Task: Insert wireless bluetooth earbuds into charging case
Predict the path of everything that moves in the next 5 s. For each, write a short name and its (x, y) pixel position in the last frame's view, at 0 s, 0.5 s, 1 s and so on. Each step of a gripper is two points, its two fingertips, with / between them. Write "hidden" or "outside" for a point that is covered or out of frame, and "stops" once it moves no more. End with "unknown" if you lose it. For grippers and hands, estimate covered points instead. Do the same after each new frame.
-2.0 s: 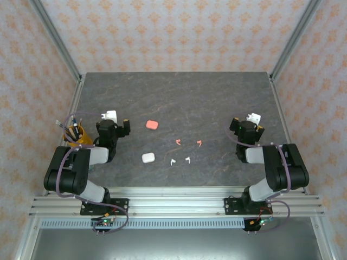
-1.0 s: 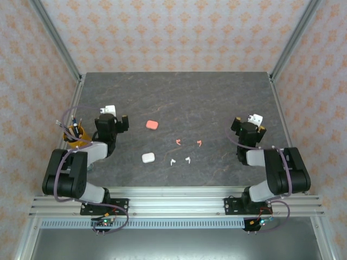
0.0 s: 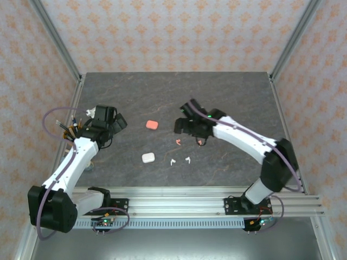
white charging case: (148, 158) (148, 158) (148, 158) (148, 158) (149, 158) (148, 158) (150, 157) (155, 146) (164, 128) (160, 128) (158, 128)
left gripper: (110, 110)/(125, 123) (105, 109)/(120, 121) (100, 107)/(114, 118) (100, 107)/(115, 118) (100, 107)/(115, 118) (101, 107)/(116, 118) (106, 108)/(117, 119) (115, 115)/(119, 127) (132, 127)/(125, 146) (145, 126)/(143, 139) (152, 125)/(153, 134)
right gripper: (177, 132)/(198, 135) (157, 145)/(180, 144) (137, 158)/(162, 153) (136, 160)/(160, 156) (137, 161)/(158, 157) (140, 160)/(156, 158) (143, 159)/(156, 157) (149, 146)/(162, 146) (159, 126)/(170, 130) (156, 124)/(166, 132) (154, 123)/(163, 133)

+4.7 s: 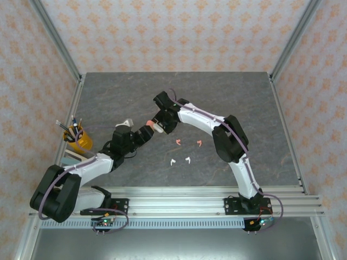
left gripper: (150, 126)/(151, 135) (153, 124)/(155, 134) (154, 124)/(157, 133) (155, 124)/(158, 131) (157, 124)/(159, 129) (158, 123)/(160, 128) (158, 123)/(160, 128) (158, 127)/(158, 131) (160, 125)/(160, 129) (163, 124)/(161, 127) (164, 123)/(162, 125)
right gripper: (155, 123)/(164, 133) (153, 123)/(163, 134) (153, 123)/(162, 134) (152, 122)/(162, 134) (153, 121)/(162, 134) (154, 119)/(163, 133) (154, 118)/(164, 132) (168, 106)/(179, 125) (167, 113)/(178, 127) (167, 119)/(178, 128) (167, 122)/(179, 129)

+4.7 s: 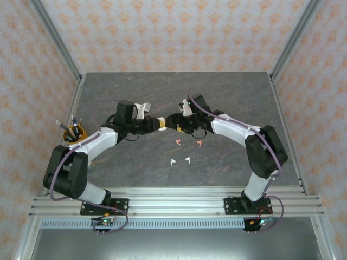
white charging case: (161, 124) (161, 123) (162, 123) (162, 120) (163, 118) (164, 118) (164, 117) (164, 115) stops
left gripper: (164, 123)/(162, 126) (163, 123)/(162, 125) (164, 122)/(162, 125) (165, 119)/(163, 122) (166, 117)/(165, 120) (167, 117)/(165, 120) (167, 116)/(165, 119) (167, 115)/(165, 117) (167, 113)/(165, 116) (164, 111)/(162, 115) (160, 108)/(157, 113)
right gripper: (166, 122)/(178, 129) (168, 121)/(180, 129) (169, 118)/(179, 126) (168, 117)/(176, 125) (168, 117)/(173, 123) (169, 117)/(172, 123) (169, 116)/(171, 121) (169, 115)/(171, 120) (169, 114)/(171, 118) stops

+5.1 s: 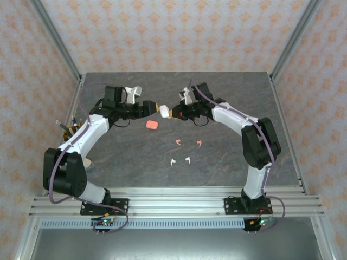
white charging case: (164, 112) (165, 113) (168, 116) (171, 117) (172, 117) (171, 118) (169, 118) (167, 118) (167, 118) (162, 118) (158, 109)
left gripper: (159, 107)/(156, 112) (157, 108)/(151, 113) (157, 110)/(145, 117) (158, 110)/(147, 116) (160, 110)/(150, 117) (162, 112)/(153, 118) (165, 114)/(158, 119) (168, 116)/(162, 120) (167, 118)/(164, 120) (162, 119)/(160, 120) (158, 112)/(156, 110)
right gripper: (169, 113)/(170, 116) (170, 112)/(171, 115) (172, 114)/(173, 116) (174, 114)/(175, 117) (175, 115)/(176, 117) (175, 115)/(176, 118) (172, 115)/(173, 118) (170, 115)/(171, 118) (169, 115)/(171, 118) (181, 103)/(182, 107) (192, 106)/(193, 109)

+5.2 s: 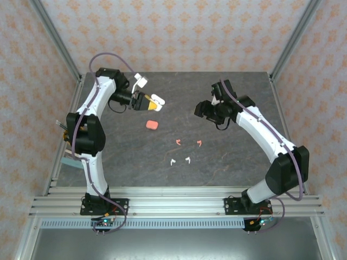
white charging case: (157, 102) (174, 96) (187, 92) (178, 95) (154, 113) (136, 122) (132, 124) stops
left gripper: (157, 106)/(156, 103) (173, 99)/(173, 96) (189, 96)/(188, 93) (183, 100)/(180, 98) (158, 117)/(154, 115) (141, 127)/(135, 125) (138, 128)/(131, 127) stops
right gripper: (195, 111)/(197, 114) (194, 106)/(195, 109) (193, 105)/(195, 108) (195, 110)/(197, 112) (192, 123)/(195, 126) (180, 141)/(186, 144) (169, 152)/(179, 157) (165, 156)/(175, 161) (165, 158)/(175, 163) (167, 160)/(176, 164) (169, 160)/(176, 164)

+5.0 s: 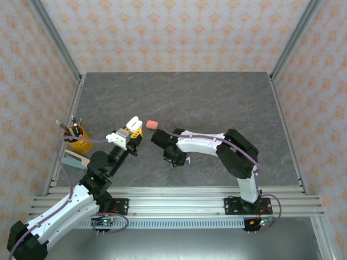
white charging case: (134, 125) (134, 125) (134, 125) (135, 124) (138, 122) (145, 115) (151, 106) (155, 98) (157, 94) stops
white earbud: (173, 162) (173, 162) (173, 163) (173, 163) (175, 154) hidden hidden hidden hidden hidden hidden
left gripper: (140, 128)/(133, 127) (140, 128)/(133, 127) (140, 128)/(133, 127) (141, 128)/(134, 126) (144, 126)/(137, 124) (151, 119)/(144, 117) (157, 110)/(150, 109) (161, 102)/(154, 100) (163, 99)/(156, 97) stops
right gripper: (169, 160)/(176, 164) (169, 161)/(176, 164) (170, 161)/(175, 164) (171, 162)/(175, 164) (172, 153)/(176, 155) (174, 125)/(177, 127) (171, 102)/(173, 105) (164, 90)/(165, 93) (159, 88)/(160, 92) (155, 94)/(156, 97) (155, 98)/(156, 101)

